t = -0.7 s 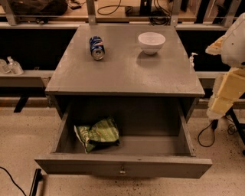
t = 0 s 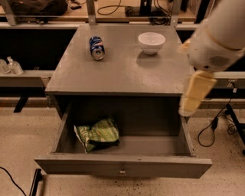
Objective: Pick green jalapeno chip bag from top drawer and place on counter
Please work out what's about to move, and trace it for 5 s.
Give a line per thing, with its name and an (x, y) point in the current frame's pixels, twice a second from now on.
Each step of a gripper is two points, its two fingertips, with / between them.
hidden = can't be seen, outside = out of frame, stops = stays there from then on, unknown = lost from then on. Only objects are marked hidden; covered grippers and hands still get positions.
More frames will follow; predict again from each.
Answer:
green jalapeno chip bag: (97, 134) (97, 134) (97, 134) (97, 134) (97, 134) (97, 134) (97, 134) (97, 136) (97, 137) (98, 135) (104, 125)
robot gripper: (185, 114)/(179, 49) (163, 119)/(155, 56) (140, 124)/(132, 63) (123, 128)/(112, 71) (117, 136)/(102, 89) (111, 139)/(96, 109) (105, 130)/(100, 122) (105, 137)/(98, 124) (105, 145)/(96, 127) (106, 145)/(98, 125) (111, 131)/(105, 116)

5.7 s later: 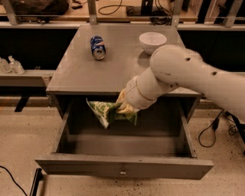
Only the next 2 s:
green jalapeno chip bag: (111, 113) (124, 86) (132, 60) (128, 58) (128, 63)
robot gripper: (117, 111)/(116, 105) (131, 83)/(129, 76) (139, 56)/(137, 49) (134, 55)/(132, 48) (134, 58)/(131, 51)

